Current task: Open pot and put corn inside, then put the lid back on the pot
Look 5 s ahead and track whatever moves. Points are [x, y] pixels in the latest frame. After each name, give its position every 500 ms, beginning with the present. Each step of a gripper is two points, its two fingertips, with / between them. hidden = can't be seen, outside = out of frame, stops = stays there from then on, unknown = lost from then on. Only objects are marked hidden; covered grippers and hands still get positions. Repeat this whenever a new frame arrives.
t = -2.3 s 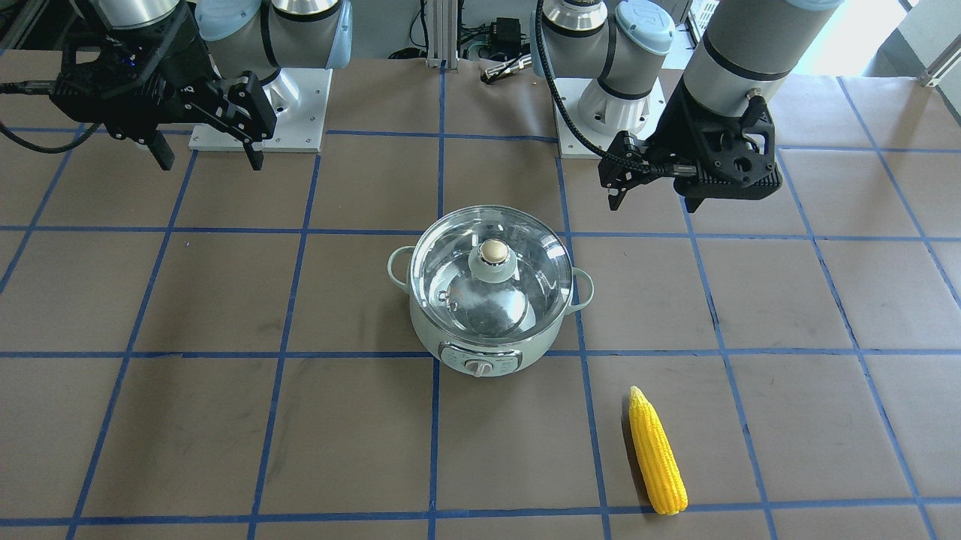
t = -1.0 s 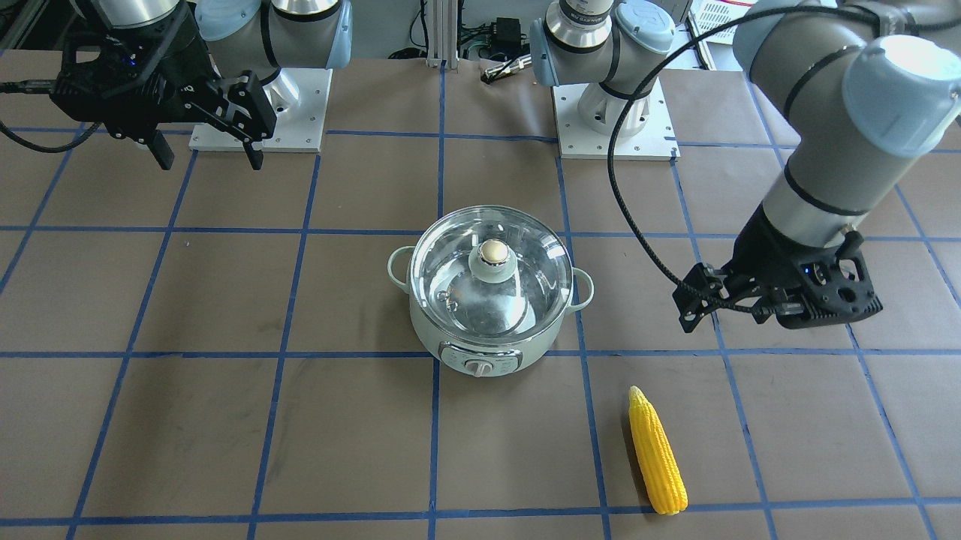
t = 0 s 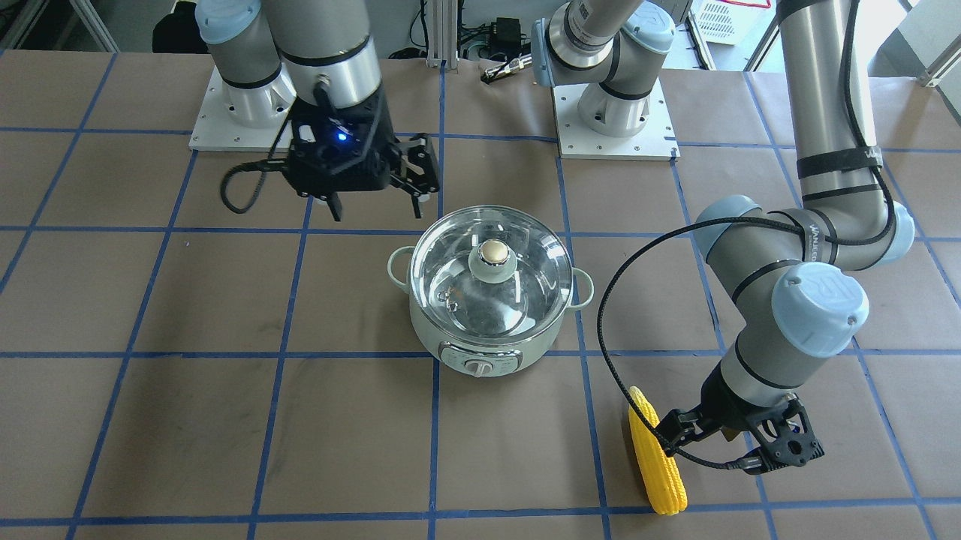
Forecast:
glass pot lid with knob: [491, 270] [491, 270] [491, 270] [491, 270] [490, 270] [450, 249] [385, 215] [319, 180] [296, 167] stops
yellow corn cob: [656, 451] [656, 451] [657, 451] [659, 451] [661, 451] [646, 425] [618, 381] [591, 338] [551, 308] [504, 286] [498, 289]
robot's left gripper: [723, 435]/[668, 450] [710, 444]/[659, 461] [695, 451]/[645, 466] [685, 454]/[638, 468] [666, 461]/[643, 469] [687, 458]/[662, 466] [701, 424]/[679, 428] [638, 361]/[613, 361] [522, 308]/[499, 306] [512, 292]/[490, 291] [515, 292]/[484, 291]
robot's right gripper: [392, 208]/[316, 209] [501, 249]/[435, 246] [516, 253]/[454, 250] [518, 263]/[458, 260] [507, 267]/[470, 266] [508, 266]/[474, 264] [468, 238]/[430, 237] [330, 163]/[288, 159] [305, 142]/[263, 139] stops

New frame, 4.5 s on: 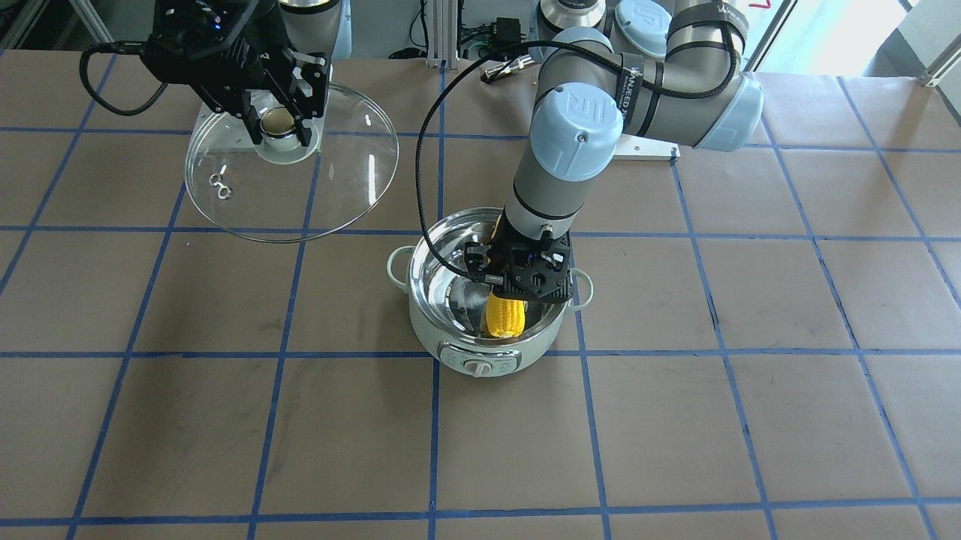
glass pot lid with knob: [291, 162] [291, 162] [291, 162] [304, 161] [326, 159] [386, 197] [453, 242] [493, 269] stops
robot's left gripper: [512, 292]/[490, 291] [516, 292]/[484, 290] [532, 274]/[475, 270] [558, 265]/[496, 260] [624, 258]/[549, 250] [671, 245]/[594, 238] [685, 236]/[607, 228] [686, 225]/[611, 217] [693, 219]/[618, 213] stops
robot's right gripper: [304, 140]/[261, 137] [304, 140]/[261, 137] [304, 140]/[261, 137] [307, 139]/[265, 136] [362, 147]/[321, 144] [456, 205]/[418, 202] [499, 243]/[464, 240] [510, 257]/[476, 254] [511, 264]/[477, 260] stops

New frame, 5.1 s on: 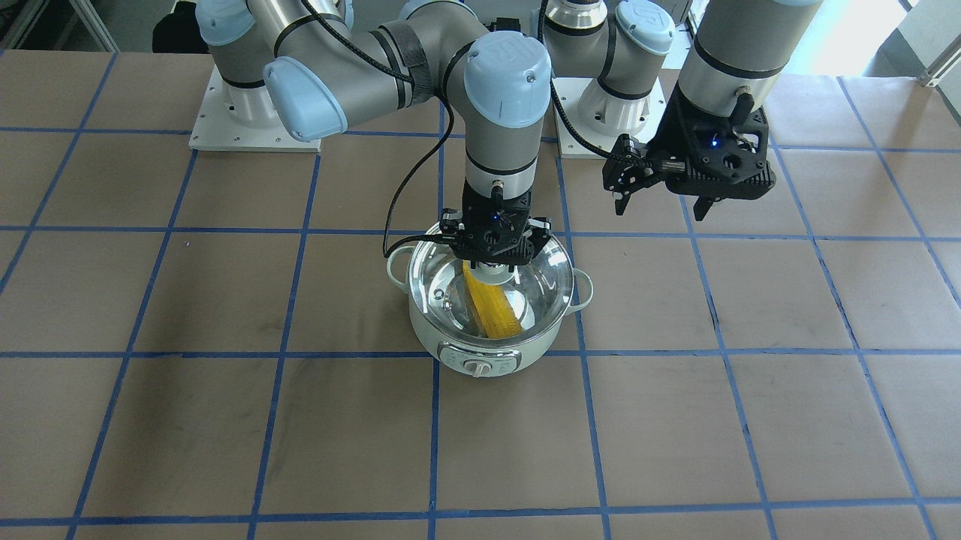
robot's right gripper: [507, 271]/[475, 267] [507, 269]/[475, 264] [511, 264]/[479, 260] [511, 265]/[479, 260] [510, 266]/[478, 261] [510, 266]/[477, 261] [509, 267]/[477, 262] [509, 266]/[476, 260] [518, 257]/[455, 247] [432, 207]/[359, 202] [289, 168]/[207, 160]

